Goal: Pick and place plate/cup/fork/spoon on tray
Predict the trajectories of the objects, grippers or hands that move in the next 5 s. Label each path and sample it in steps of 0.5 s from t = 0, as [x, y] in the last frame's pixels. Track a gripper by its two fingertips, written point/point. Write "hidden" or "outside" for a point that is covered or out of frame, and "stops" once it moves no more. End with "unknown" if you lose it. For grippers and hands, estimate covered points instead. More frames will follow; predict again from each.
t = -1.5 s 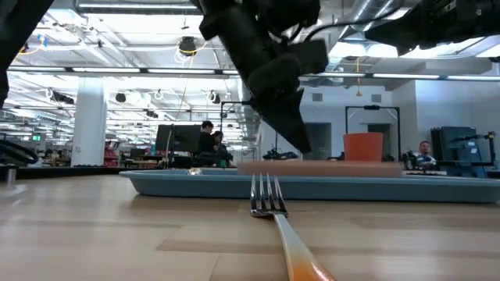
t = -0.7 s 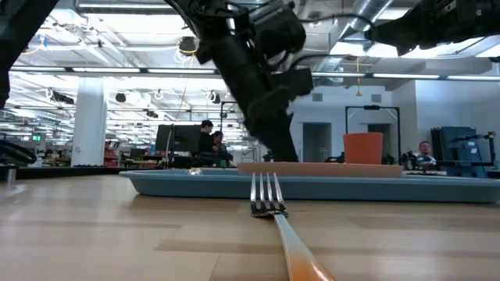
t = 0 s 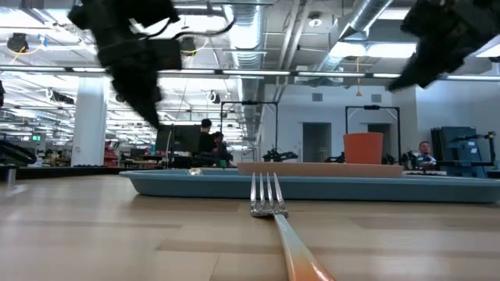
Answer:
blue tray: [316, 186] [309, 186] [302, 186] [293, 186] [277, 186] [278, 187] [279, 187] [279, 187] [279, 187] [275, 187] [273, 187]
pink plate: [320, 170] [314, 170] [309, 170] [302, 170] [291, 170] [292, 170] [292, 171] [292, 171] [292, 171] [289, 171] [287, 171]
orange cup: [363, 151] [359, 151] [355, 151] [351, 151] [345, 151] stops
metal spoon: [195, 173] [190, 173] [186, 173] [180, 173] [173, 173] [171, 173] [170, 173] stops
robot's left gripper: [164, 132]/[164, 132] [127, 170]/[127, 170] [127, 175]/[127, 175] [130, 175]/[130, 175] [129, 182]/[129, 182] [127, 183]/[127, 183] [124, 184]/[124, 184] [120, 184]/[120, 184] [118, 185]/[118, 185] [111, 176]/[111, 176] [93, 169]/[93, 169]
robot's right gripper: [391, 89]/[391, 89] [444, 150]/[444, 150] [434, 181]/[434, 181] [415, 187]/[415, 187] [409, 186]/[409, 186] [413, 187]/[413, 187] [417, 188]/[418, 188] [418, 188]/[418, 188] [418, 188]/[419, 188] [410, 186]/[411, 186] [415, 174]/[415, 174]

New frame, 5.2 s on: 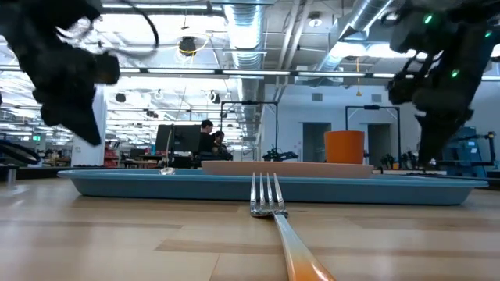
fork with orange handle: [286, 233] [286, 233] [286, 233] [286, 233] [286, 233] [286, 233] [288, 233] [306, 235] [334, 225] [264, 162] [194, 99]
robot's left gripper: [98, 145]/[98, 145] [105, 81]/[105, 81] [68, 46]/[68, 46] [72, 104]/[72, 104] [60, 107]/[60, 107] [41, 105]/[41, 105] [37, 104]/[37, 104] [37, 103]/[37, 103] [37, 103]/[37, 103] [38, 91]/[36, 90] [124, 73]/[116, 55]
robot's right gripper: [421, 162]/[421, 162] [411, 133]/[411, 133] [427, 121]/[427, 122] [413, 110]/[413, 112] [251, 143]/[286, 160] [264, 179]/[300, 188] [250, 194]/[284, 203] [255, 192]/[266, 195] [247, 186]/[248, 186] [236, 88]/[236, 88] [227, 62]/[227, 62]

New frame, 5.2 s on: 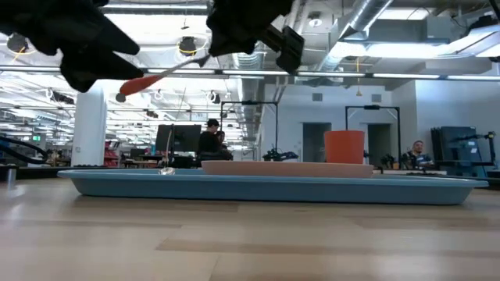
fork with orange handle: [166, 73] [161, 69] [161, 76] [166, 87] [165, 90] [165, 93] [164, 100] [163, 114] [169, 126] [177, 148] [182, 164]
robot's left gripper: [142, 75]/[138, 54] [171, 78]/[174, 56] [183, 79]/[186, 63] [184, 72]/[185, 72] [185, 80]/[186, 79] [184, 84]/[184, 84] [180, 88]/[180, 88] [178, 100]/[178, 100] [181, 120]/[181, 120] [186, 148]/[186, 148] [185, 171]/[185, 171]
robot's right gripper: [216, 52]/[216, 52] [206, 46]/[206, 46] [206, 45]/[206, 45] [205, 44]/[207, 45] [208, 21]/[224, 28] [301, 41]/[302, 41] [305, 94]/[305, 94] [293, 89]/[293, 89] [286, 87]/[286, 87] stops

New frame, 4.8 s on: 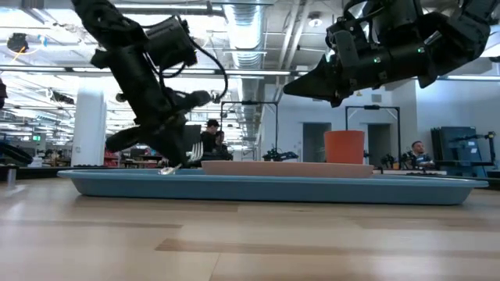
fork with orange handle: [182, 162] [183, 166] [184, 170] [184, 173] stops
robot's left gripper: [185, 166]/[185, 166] [178, 177]/[180, 176] [177, 177]/[180, 176] [176, 178]/[180, 177] [169, 180]/[172, 180] [166, 171]/[171, 170] [164, 148]/[173, 144] [170, 121]/[177, 116] [191, 127]/[192, 127] [172, 152]/[172, 152] [161, 180]/[161, 180]

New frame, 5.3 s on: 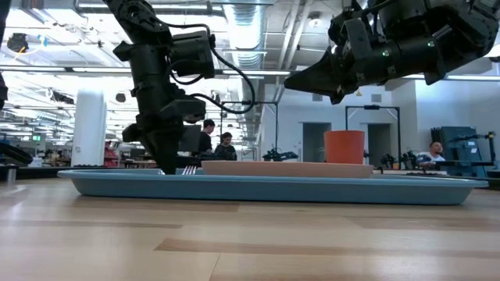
fork with orange handle: [186, 173] [186, 173] [187, 173] [192, 173] [195, 173] stops
blue tray: [273, 187] [273, 187] [276, 187] [287, 188] [291, 188] stops
pink plate: [287, 171] [287, 171] [289, 171] [298, 171] stops
robot's left gripper: [171, 175]/[171, 175] [163, 177]/[163, 177] [160, 187]/[160, 187] [168, 184]/[168, 184] [174, 182]/[174, 182] [174, 181]/[174, 181] [172, 182]/[172, 182] [181, 180]/[181, 180] [194, 172]/[194, 172] [215, 120]/[215, 120] [181, 75]/[181, 75]
robot's right gripper: [286, 84]/[286, 84] [287, 85]/[287, 85] [287, 86]/[287, 86] [287, 86]/[287, 87] [287, 87]/[287, 87] [287, 86]/[287, 86] [287, 86]/[287, 86] [287, 86]/[287, 86] [287, 86]/[287, 86] [288, 85]/[288, 85] [302, 53]/[302, 53]

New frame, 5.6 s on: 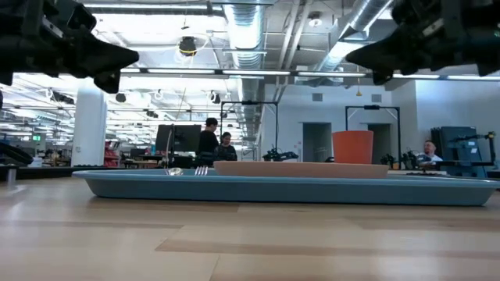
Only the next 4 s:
robot's left gripper: [139, 55]/[139, 55] [128, 57]/[128, 57] [132, 66]/[132, 66] stops
robot's right gripper: [346, 56]/[346, 56] [375, 68]/[375, 68] [379, 86]/[379, 87] [382, 95]/[380, 96] [384, 103]/[382, 105] stops

